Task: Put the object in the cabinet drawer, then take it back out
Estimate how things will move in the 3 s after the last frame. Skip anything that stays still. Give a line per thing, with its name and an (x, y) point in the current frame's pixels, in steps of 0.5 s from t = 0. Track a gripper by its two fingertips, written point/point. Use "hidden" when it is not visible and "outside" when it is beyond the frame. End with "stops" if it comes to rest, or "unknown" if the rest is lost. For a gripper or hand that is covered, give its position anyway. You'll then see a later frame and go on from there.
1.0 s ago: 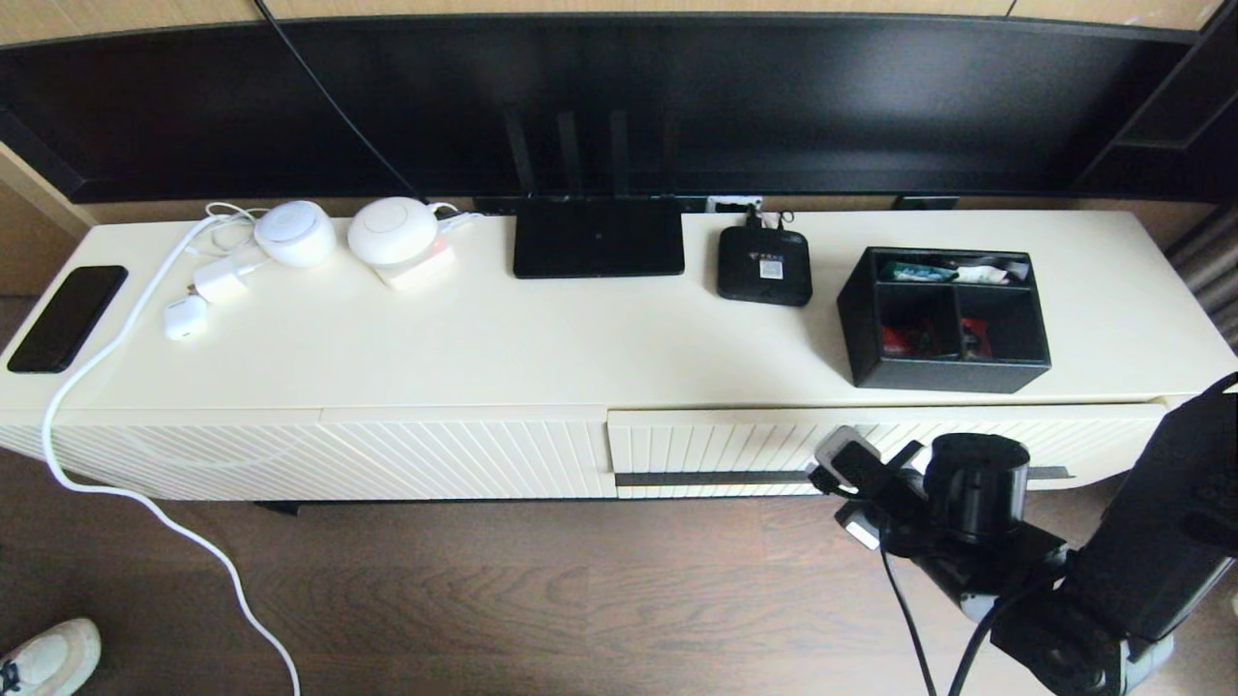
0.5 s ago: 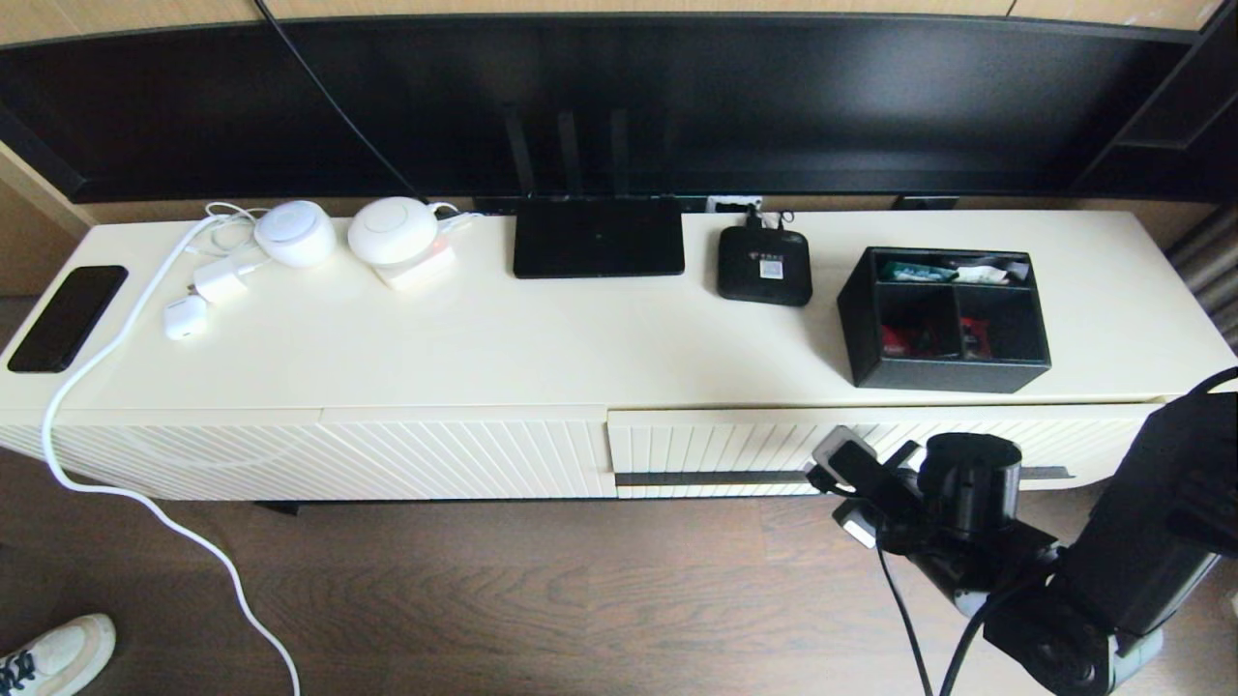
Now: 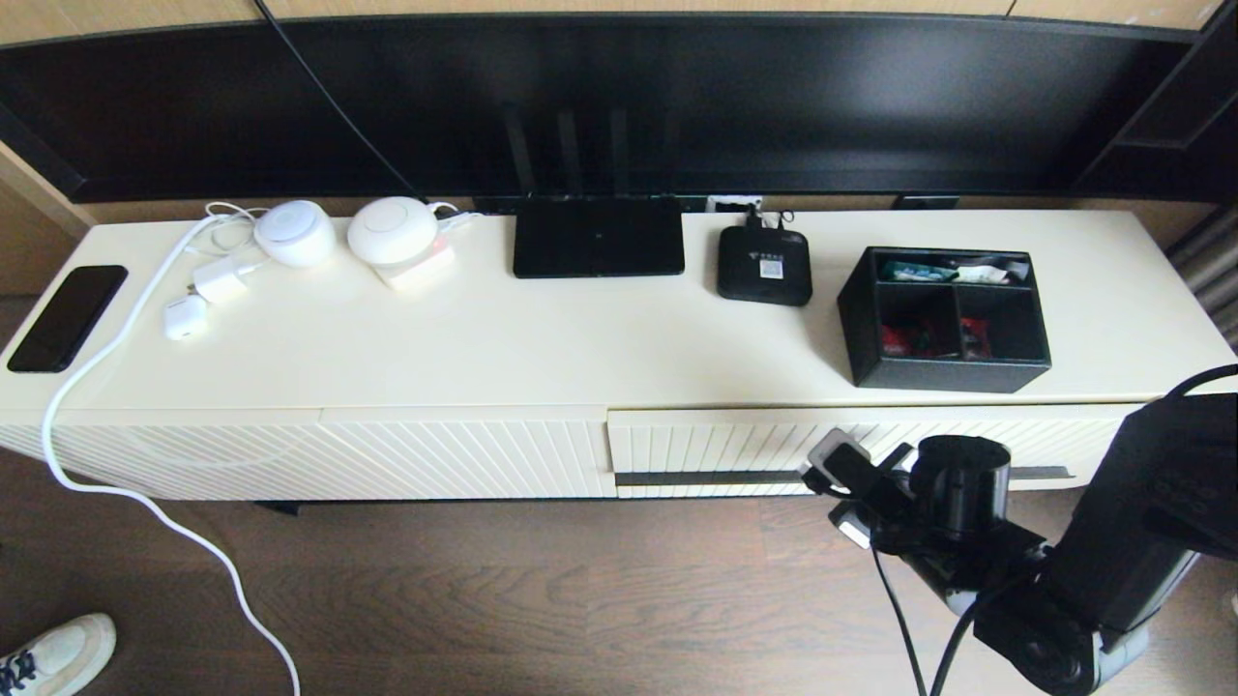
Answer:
robot's right gripper: (842, 463)/(843, 462) (855, 469)/(856, 468) (934, 468)/(936, 466) (1159, 471)/(1162, 470) outside outside outside

